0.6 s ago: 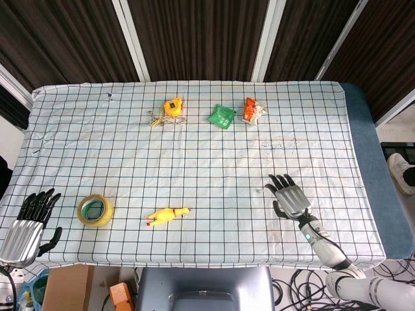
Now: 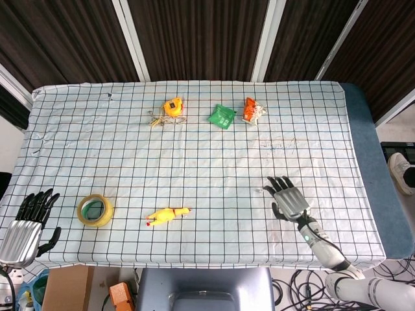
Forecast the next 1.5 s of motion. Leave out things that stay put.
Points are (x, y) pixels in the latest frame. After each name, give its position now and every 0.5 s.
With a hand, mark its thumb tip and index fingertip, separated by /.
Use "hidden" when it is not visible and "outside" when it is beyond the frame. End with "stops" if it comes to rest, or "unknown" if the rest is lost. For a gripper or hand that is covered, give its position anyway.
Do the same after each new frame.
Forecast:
right robot hand: (274, 203)/(263, 188) (272, 204)/(263, 189) (272, 209)/(262, 194) (272, 215)/(261, 200)

